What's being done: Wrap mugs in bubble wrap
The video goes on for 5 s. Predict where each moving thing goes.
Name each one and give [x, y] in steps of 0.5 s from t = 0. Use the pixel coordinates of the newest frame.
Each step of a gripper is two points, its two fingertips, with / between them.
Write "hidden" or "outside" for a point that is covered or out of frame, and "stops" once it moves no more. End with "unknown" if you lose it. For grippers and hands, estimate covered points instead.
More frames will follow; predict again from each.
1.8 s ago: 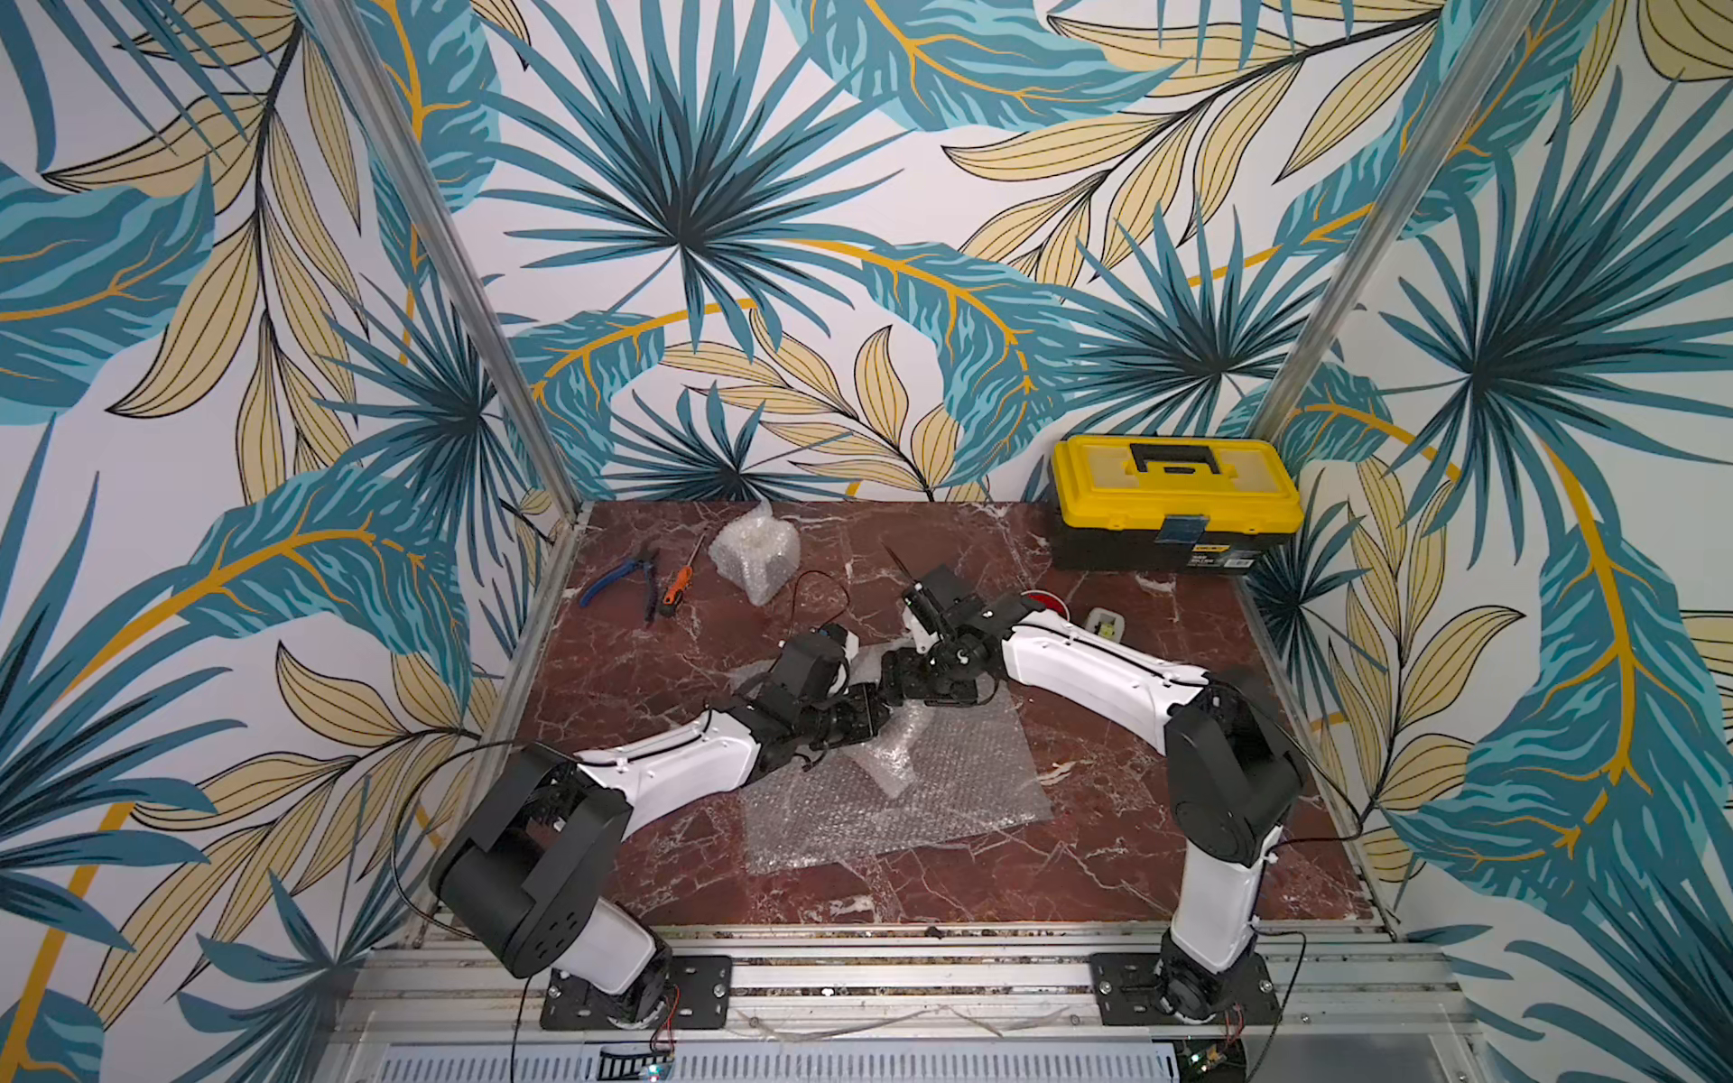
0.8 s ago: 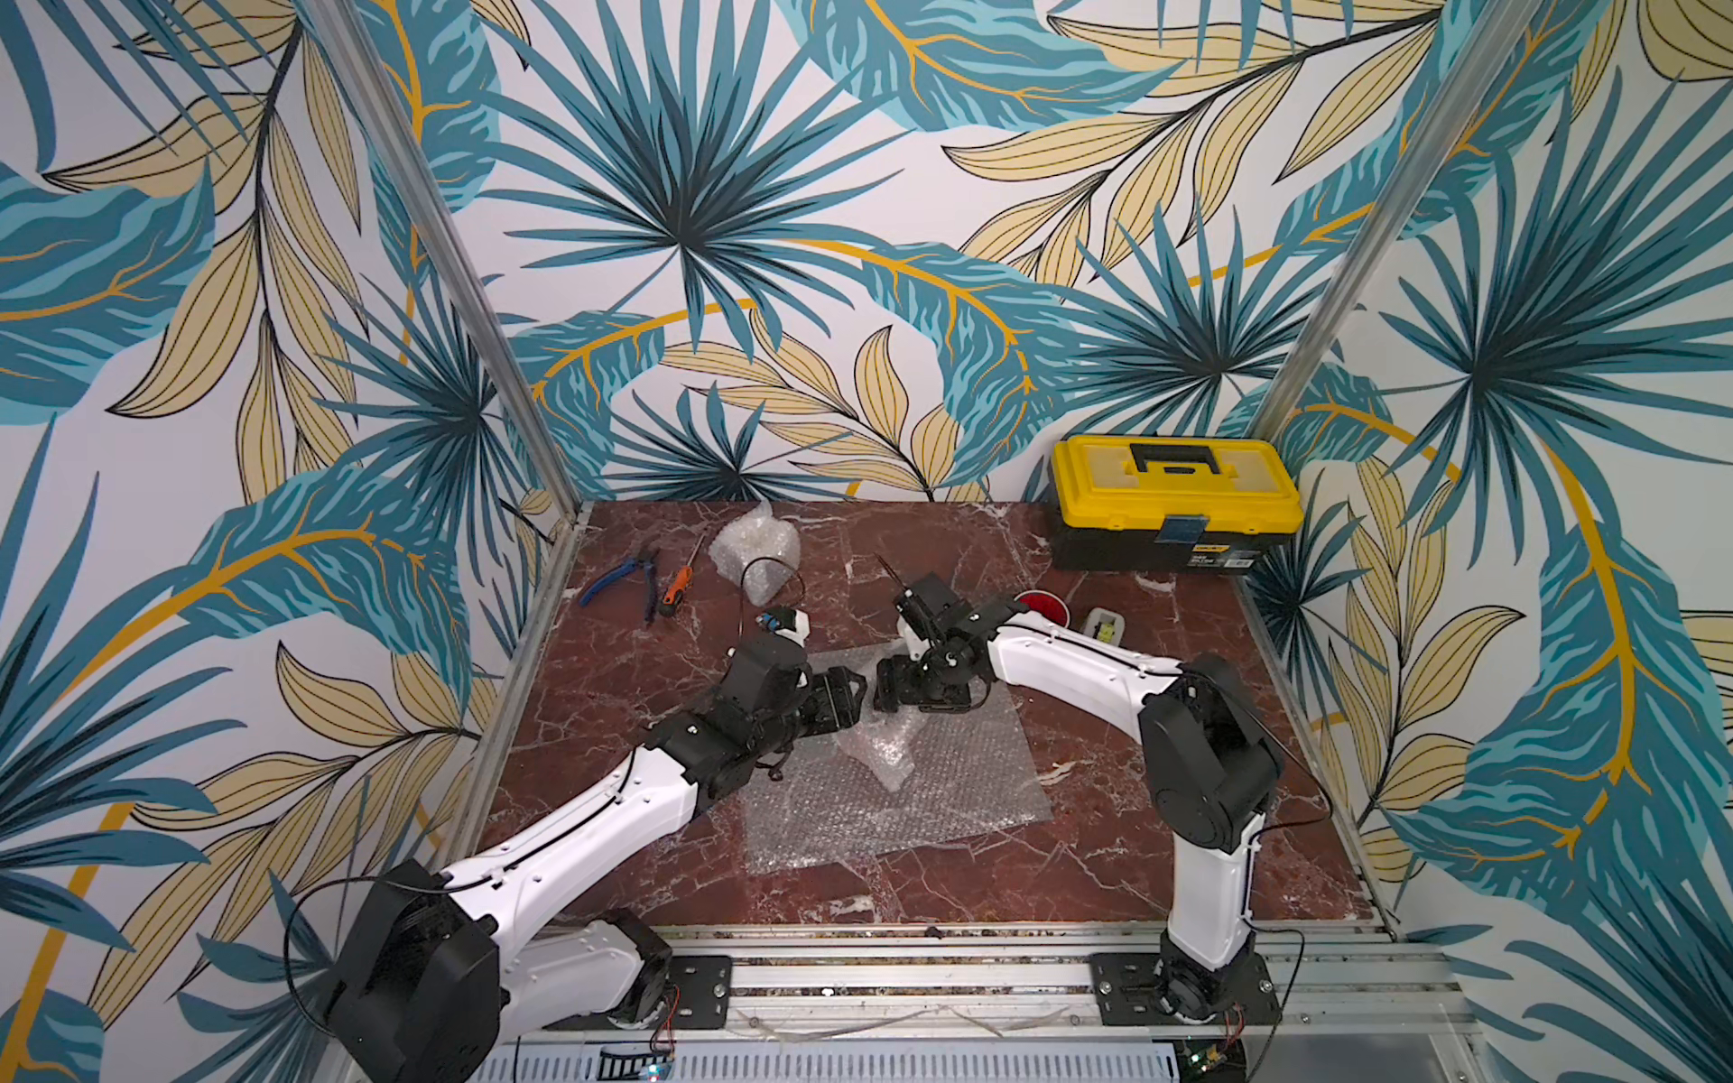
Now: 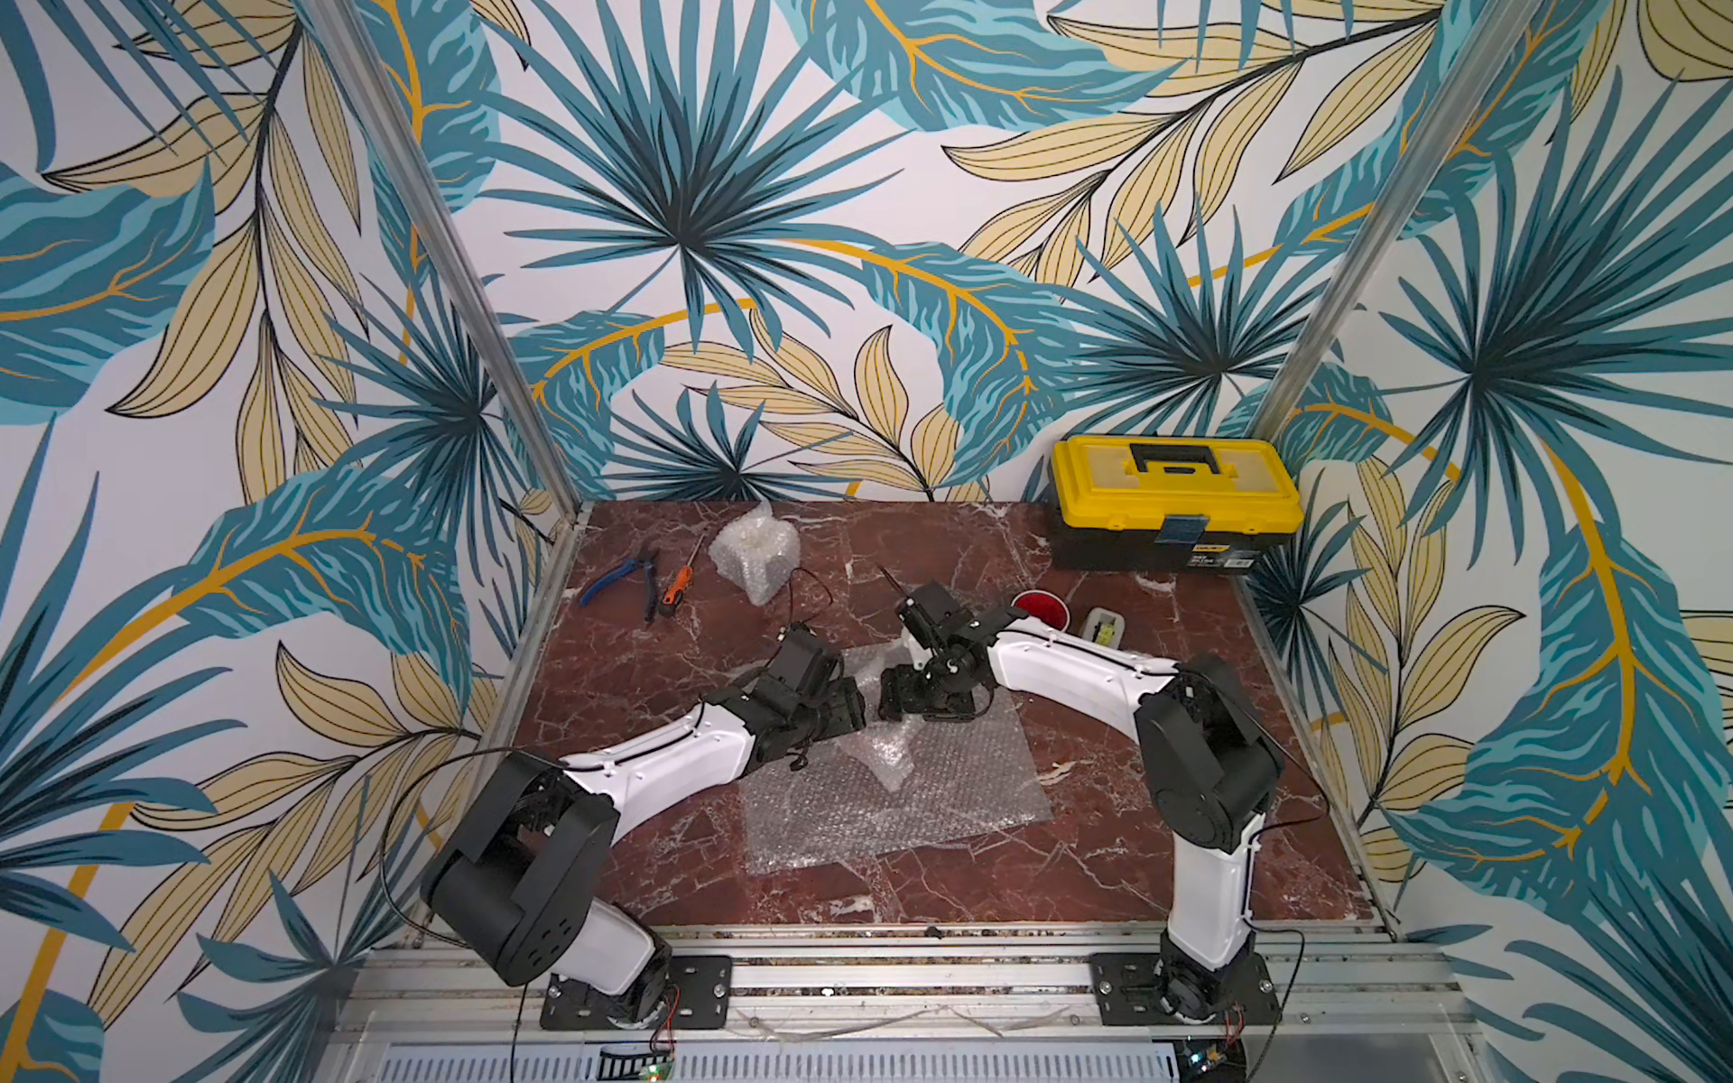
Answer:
robot's left gripper: [817, 716]/[862, 704] [827, 716]/[863, 707] [838, 713]/[867, 709] stops
robot's right gripper: [882, 715]/[929, 716] [893, 701]/[941, 701] [936, 677]/[977, 687] [1044, 643]/[1091, 662] [1101, 647]/[1120, 668] [1101, 644]/[1113, 662] [1091, 643]/[1100, 658] [1091, 644]/[1094, 651] [1093, 643]/[1093, 644] [1097, 635]/[1097, 636] [1083, 678]/[1083, 679]

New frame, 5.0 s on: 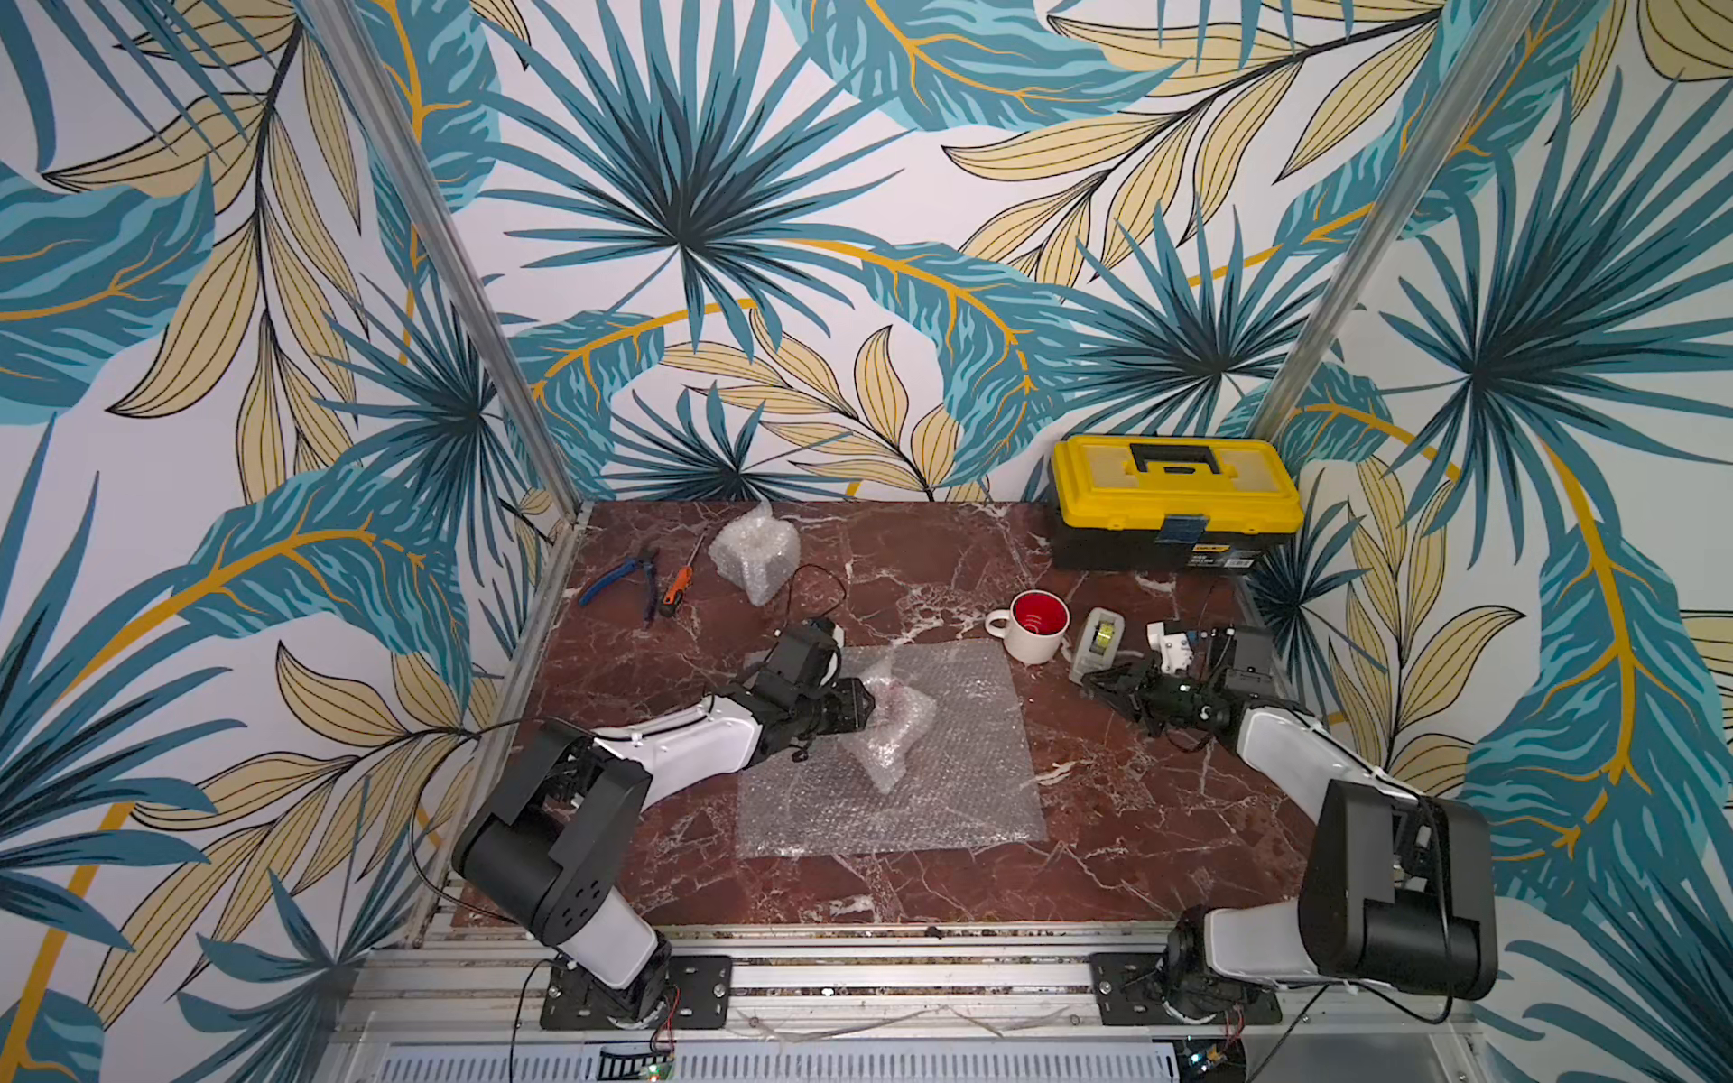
robot's right gripper: [1083, 678]/[1083, 679] [1072, 711]/[1073, 712] [1079, 742]/[1080, 743] [1094, 751]/[1095, 752] [1100, 765]/[1100, 766] [1107, 739]/[1108, 740] [979, 660]/[980, 661] [896, 654]/[897, 655] [879, 638]/[880, 638] [877, 667]/[878, 667] [887, 691]/[888, 692]

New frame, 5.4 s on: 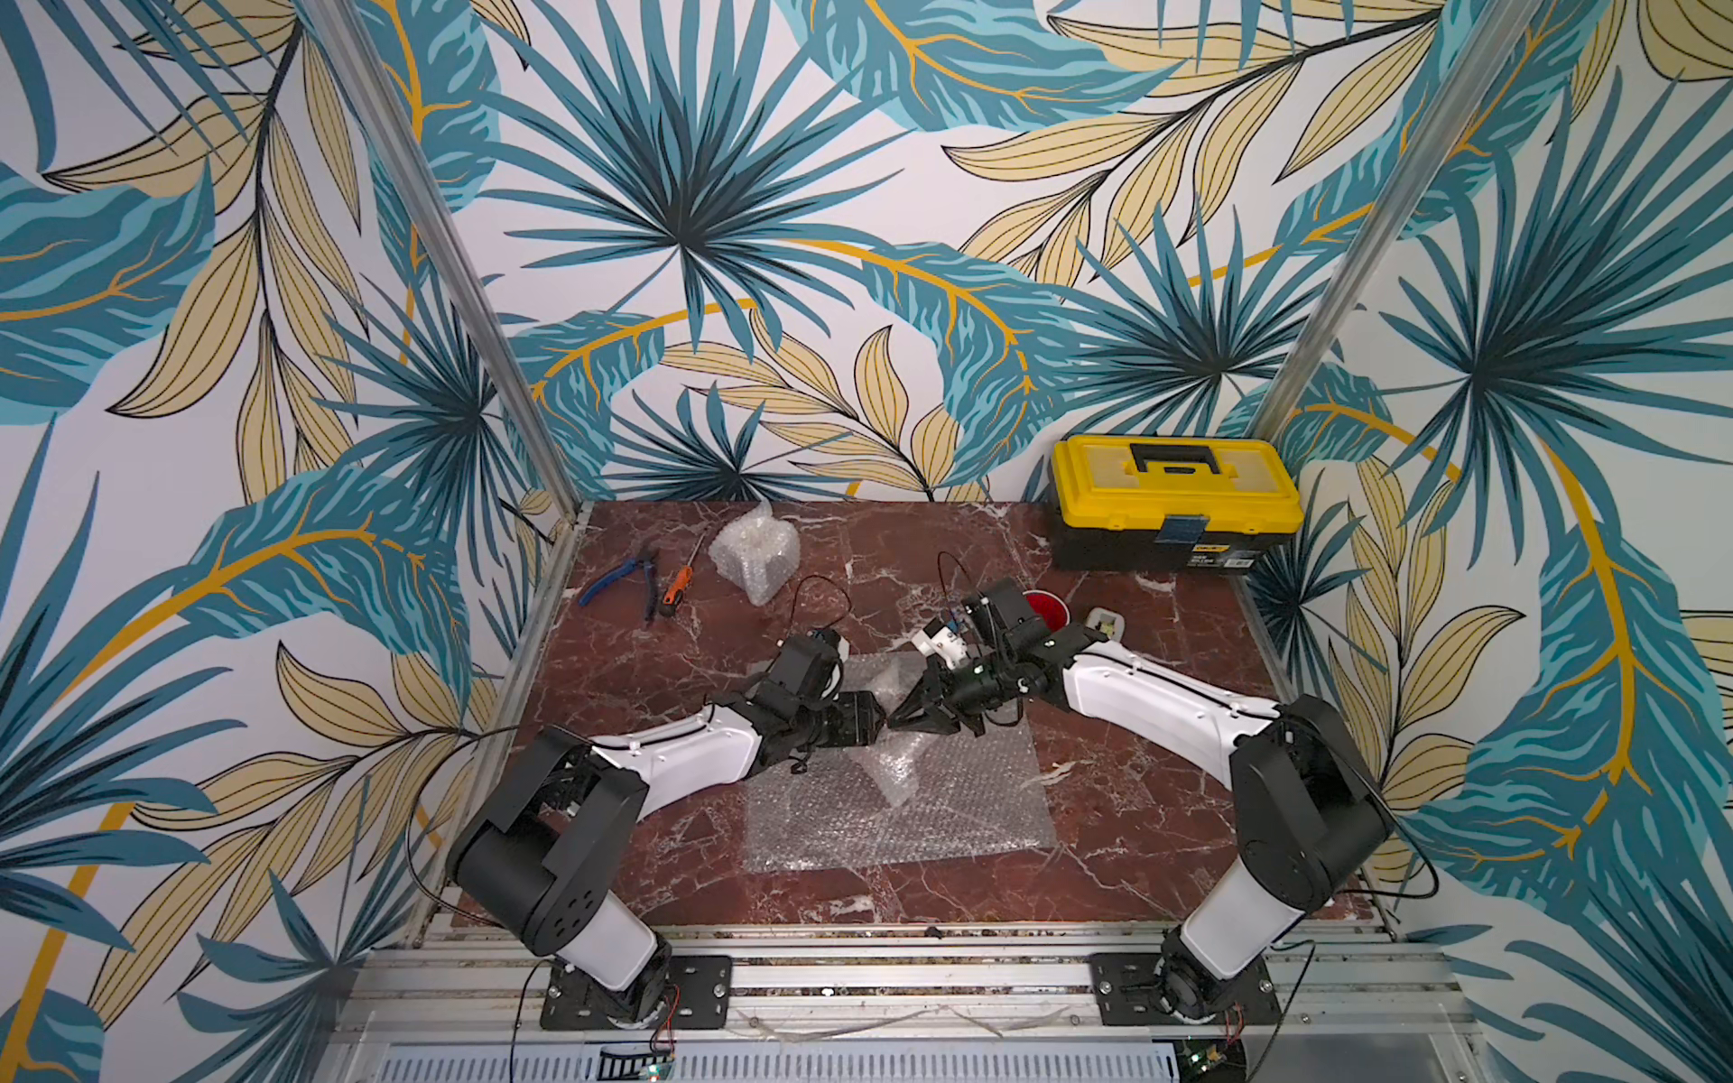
robot's right gripper: [889, 723]/[889, 724] [893, 741]/[894, 742] [892, 744]/[893, 745] [904, 743]/[912, 743] [913, 735]/[926, 736] [903, 722]/[942, 732] [909, 740]/[948, 754] [919, 738]/[961, 747] [905, 733]/[946, 743] [909, 741]/[951, 753] [885, 666]/[929, 671]

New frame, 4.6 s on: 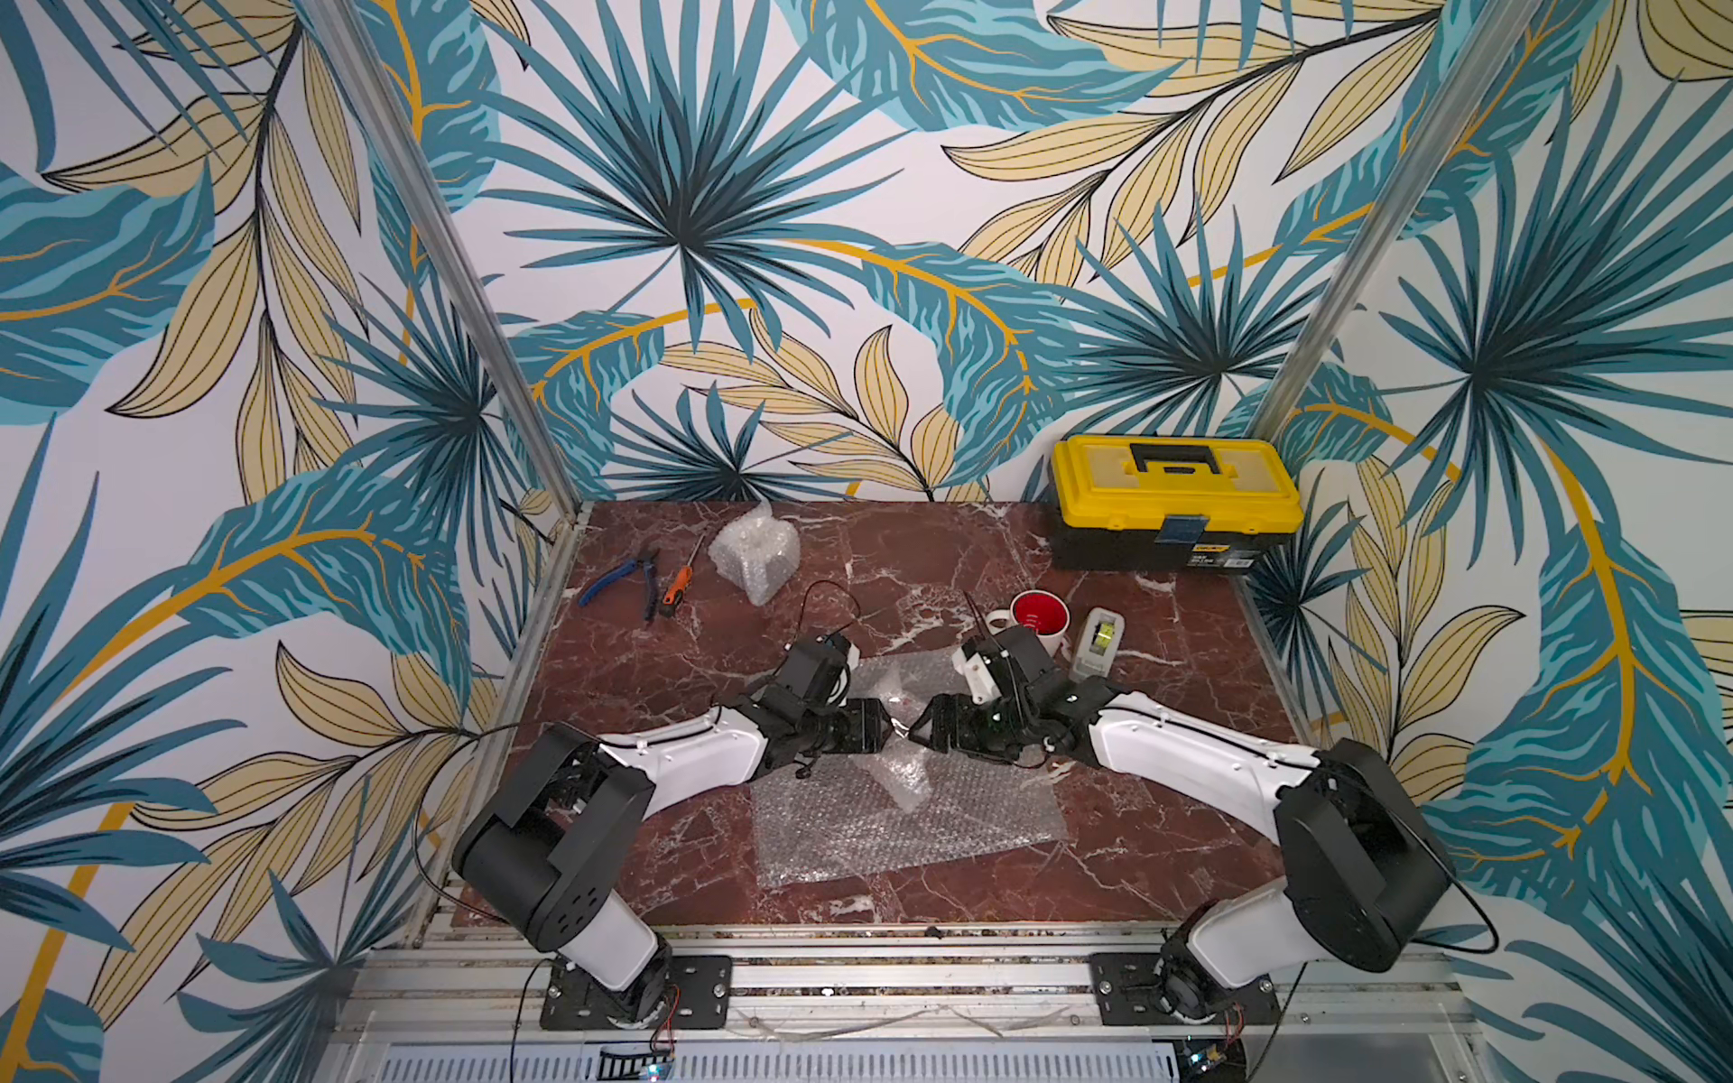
bubble-wrapped mug: [902, 745] [902, 745] [902, 745] [902, 745] [902, 745] [902, 745] [897, 743] [890, 740] [888, 739] [886, 732] [872, 683]
robot's left gripper: [854, 728]/[892, 727] [854, 728]/[892, 727] [854, 727]/[892, 726] [854, 728]/[893, 727] [854, 728]/[893, 727] [854, 728]/[893, 726] [835, 721]/[886, 717] [782, 709]/[841, 701] [742, 717]/[783, 688] [746, 714]/[785, 684] [722, 615]/[770, 581]
robot's right gripper: [911, 733]/[953, 743] [882, 670]/[926, 675] [881, 679]/[927, 686] [892, 677]/[944, 687] [899, 723]/[951, 732] [898, 726]/[949, 738] [922, 678]/[973, 687] [892, 779]/[950, 758] [881, 786]/[925, 767] [902, 771]/[912, 767] [866, 605]/[876, 604]

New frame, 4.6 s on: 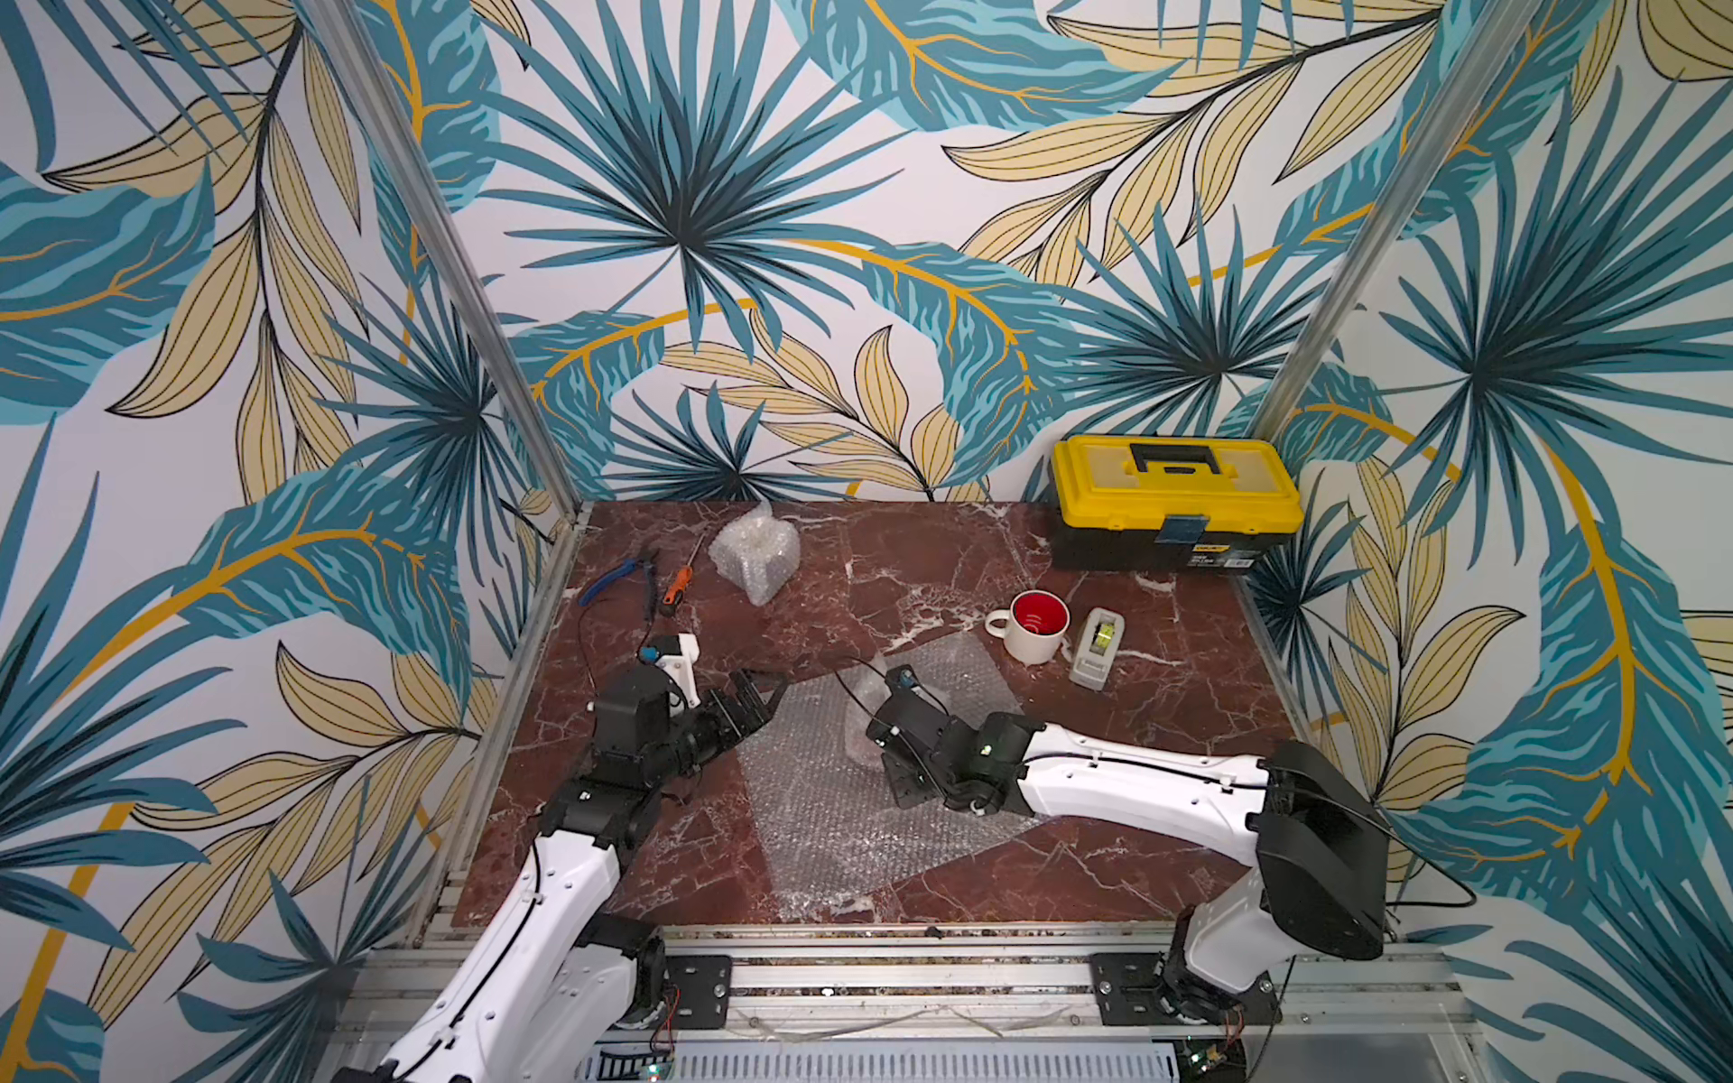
bubble-wrapped mug: [885, 731] [869, 671] [852, 610] [838, 563] stops
robot's left gripper: [744, 708]/[784, 677] [719, 600]/[767, 566] [721, 575]/[769, 543] [722, 578]/[770, 546] [777, 706]/[814, 690] [763, 777]/[778, 772] [766, 735]/[785, 729] [772, 715]/[808, 703] stops
robot's right gripper: [902, 759]/[912, 755] [864, 588]/[874, 587] [844, 586]/[853, 586] [818, 576]/[842, 575] [850, 561]/[893, 557] [1009, 639]/[1048, 641] [999, 609]/[1033, 628] [993, 593]/[1016, 625] [1004, 610]/[1019, 637] [1024, 632]/[1037, 653] [1006, 616]/[1024, 647]

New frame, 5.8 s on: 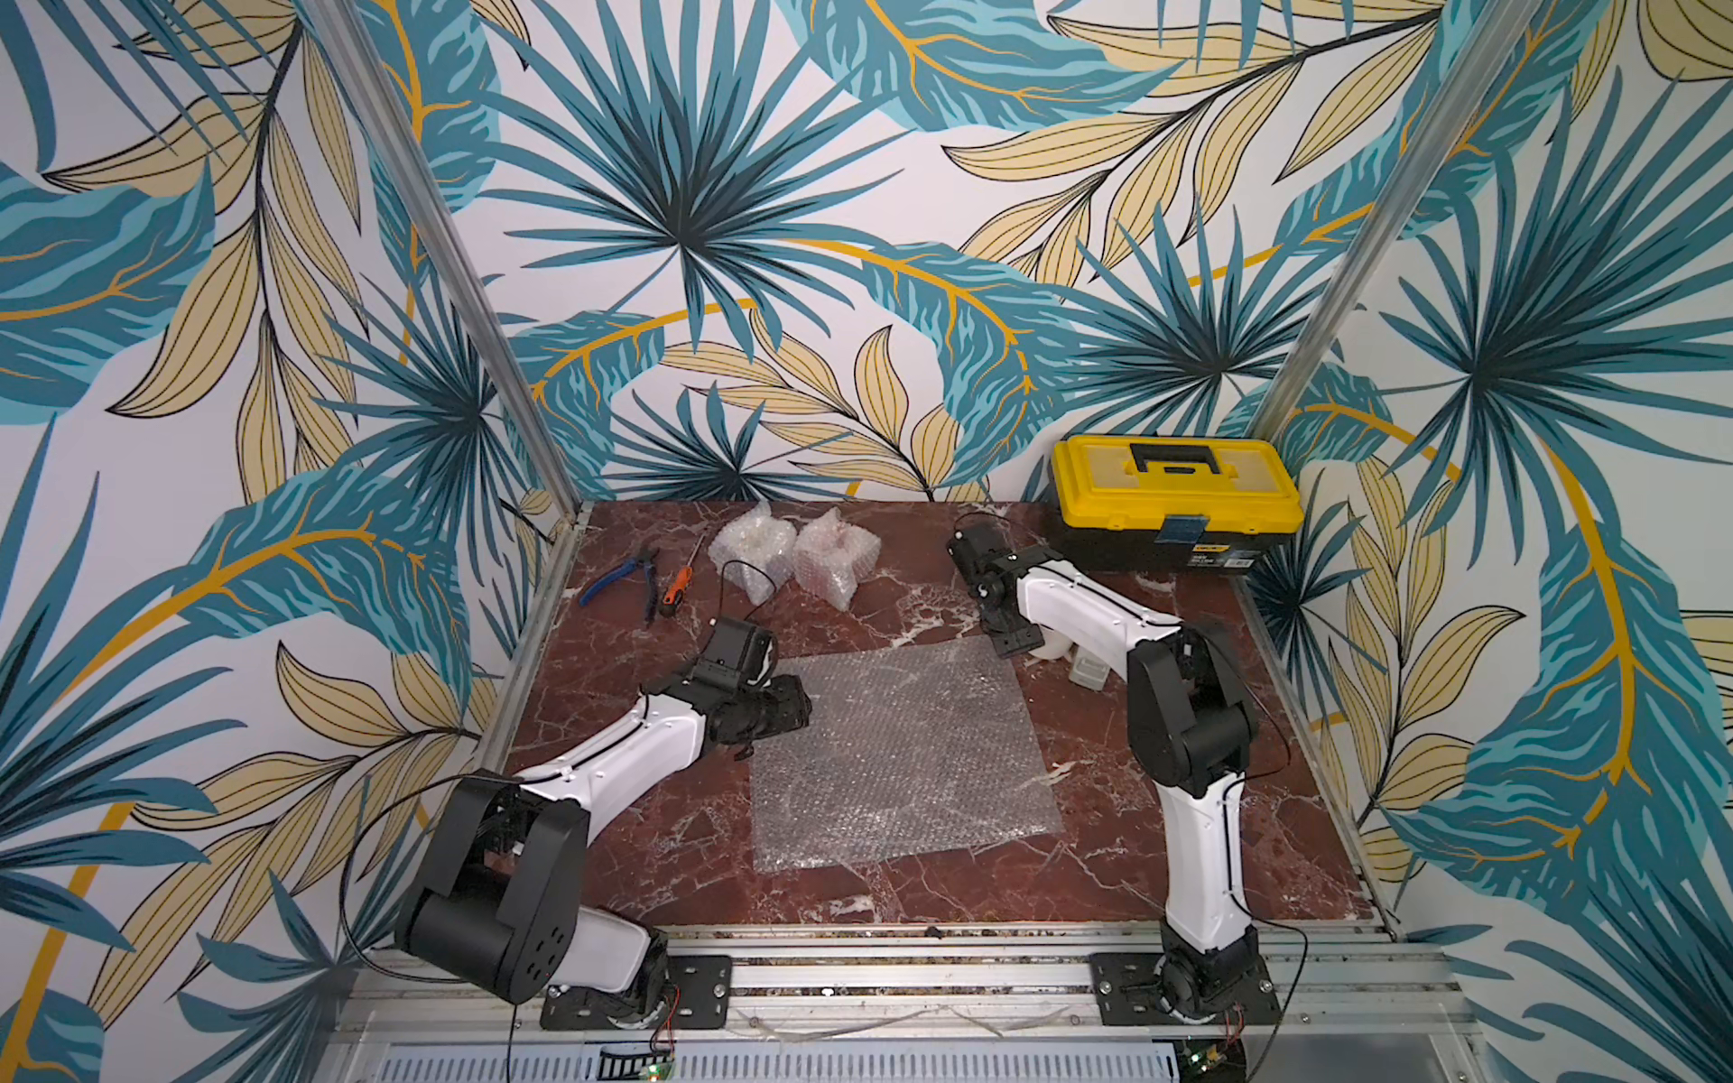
white mug with red interior: [1043, 625] [1043, 625] [1040, 624] [998, 627] [918, 665] [895, 709] stops
robot's left gripper: [773, 716]/[809, 706] [771, 718]/[806, 708] [771, 717]/[807, 707] [787, 728]/[832, 716] [811, 769]/[857, 745] [796, 757]/[836, 723] [798, 760]/[839, 726] [804, 733]/[851, 705] [859, 654]/[920, 646] [907, 648]/[969, 648] [907, 652]/[969, 652]
robot's right gripper: [1008, 605]/[1022, 642] [1019, 613]/[1025, 633] [1019, 624]/[1022, 632] [1015, 618]/[1024, 624] [889, 708]/[898, 707] [886, 752]/[896, 751] [880, 744]/[890, 743] [883, 740]/[915, 737] [981, 665]/[1013, 671] [999, 638]/[1024, 649] [1003, 647]/[1025, 660]

